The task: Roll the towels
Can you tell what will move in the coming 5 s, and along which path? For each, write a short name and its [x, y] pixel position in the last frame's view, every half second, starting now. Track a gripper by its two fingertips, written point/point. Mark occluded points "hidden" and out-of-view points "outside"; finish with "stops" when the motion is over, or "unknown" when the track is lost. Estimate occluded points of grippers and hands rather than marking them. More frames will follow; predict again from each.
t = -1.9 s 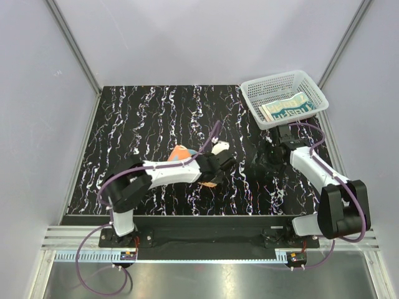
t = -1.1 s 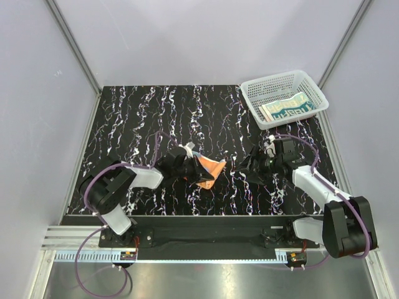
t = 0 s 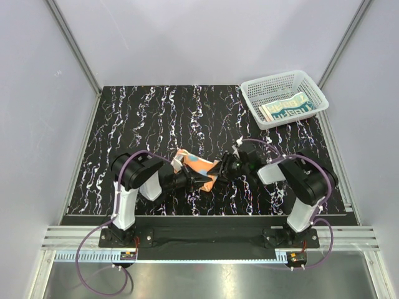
orange towel with blue dots: [199, 170] [199, 171] [203, 174] [203, 175] [203, 175] [203, 176] [203, 176] [201, 176] [205, 178] [211, 182] [209, 182]
robot's left gripper: [212, 179]/[212, 179] [207, 181]/[210, 176] [209, 176]/[219, 178] [215, 184]/[227, 190] [222, 187]/[236, 194] [221, 190]/[234, 196] [223, 190]/[225, 191] [221, 191]/[223, 192] [221, 185]/[222, 185] [223, 191]/[224, 190] [221, 191]/[222, 191]
robot's right gripper: [208, 173]/[212, 176] [209, 175]/[210, 175] [221, 177]/[223, 177] [227, 181]/[228, 181] [226, 182]/[228, 182] [225, 182]/[227, 183] [225, 183]/[228, 183] [237, 158]/[249, 162] [239, 167]/[250, 172] [228, 174]/[235, 180] [221, 180]/[229, 186]

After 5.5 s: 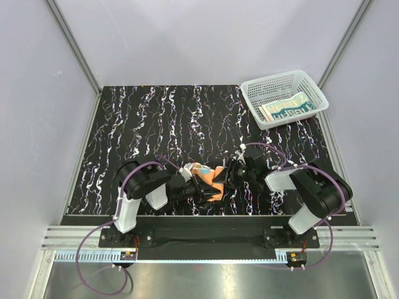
orange towel with blue dots: [207, 183] [206, 186] [208, 189] [208, 189] [208, 189] [209, 190] [205, 191] [192, 196] [180, 205] stops
robot's left gripper: [220, 192]/[221, 191] [218, 187]/[224, 184] [210, 186]/[222, 189] [214, 184]/[230, 194] [224, 192]/[239, 204] [223, 192]/[230, 197] [221, 195]/[223, 196] [207, 199]/[210, 200] [185, 205]/[188, 205] [185, 208]/[187, 207] [185, 211]/[186, 209]
robot's right gripper: [213, 181]/[218, 183] [218, 181]/[220, 182] [223, 185]/[226, 186] [224, 189]/[226, 190] [224, 190]/[227, 190] [225, 191]/[228, 191] [221, 188]/[233, 191] [225, 174]/[240, 179] [219, 182]/[232, 187] [198, 196]/[208, 199] [181, 201]/[187, 202]

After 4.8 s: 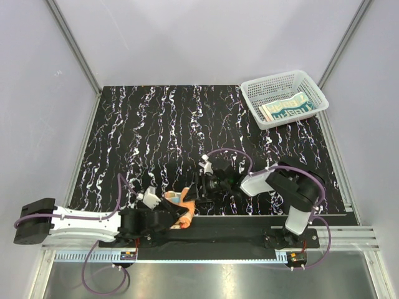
orange towel with blue dots: [179, 208] [179, 208] [208, 189] [225, 192] [223, 193] [221, 192] [219, 191] [216, 190] [213, 189] [211, 189] [219, 185]
robot's left gripper: [185, 211]/[187, 209] [184, 210]/[186, 209] [194, 199]/[213, 199] [212, 189]/[230, 197] [231, 197]/[248, 208] [234, 198]/[234, 198] [231, 197]/[231, 197] [216, 193]/[216, 193] [215, 193]/[216, 193] [212, 194]/[213, 193] [214, 198]/[221, 196]
robot's right gripper: [184, 200]/[192, 202] [184, 202]/[184, 202] [217, 184]/[218, 184] [238, 189]/[238, 189] [237, 188]/[238, 189] [236, 187]/[240, 188] [253, 162]/[270, 170] [238, 180]/[249, 188] [216, 188]/[226, 193] [212, 185]/[216, 187] [225, 177]/[230, 179]

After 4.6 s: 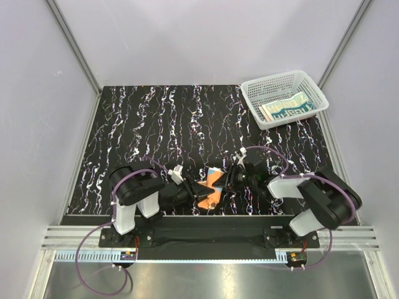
orange towel with blue dots: [211, 189] [222, 183] [229, 181] [228, 180] [232, 176] [234, 172] [233, 172] [232, 174] [230, 176] [225, 176] [230, 157]
robot's left gripper: [211, 194]/[214, 191] [221, 195]/[229, 195] [220, 194]/[236, 202] [222, 189]/[239, 200] [228, 191]/[230, 192] [228, 183]/[230, 184] [227, 182]/[230, 183] [228, 183]/[231, 184] [231, 188]/[234, 189] [229, 189]/[231, 190] [221, 187]/[229, 192]
robot's right gripper: [214, 184]/[218, 186] [229, 180]/[234, 182] [231, 181]/[236, 183] [231, 183]/[236, 185] [230, 179]/[240, 182] [243, 166]/[259, 174] [233, 177]/[244, 187] [234, 164]/[244, 174] [229, 166]/[240, 175] [223, 171]/[232, 178] [223, 175]/[224, 175]

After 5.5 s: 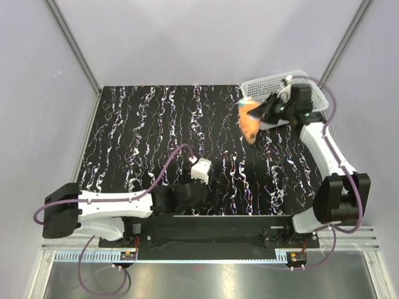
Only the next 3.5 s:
orange towel with blue dots: [249, 121] [269, 88] [262, 107] stops
robot's left gripper: [201, 183]/[219, 190] [190, 196]/[207, 203] [192, 196]/[209, 203] stops
robot's right gripper: [250, 115]/[250, 116] [270, 83]/[270, 84] [265, 107]/[266, 108] [258, 109]/[266, 112] [262, 107]/[274, 111] [263, 99]/[276, 105] [260, 99]/[273, 106] [257, 103]/[269, 111]

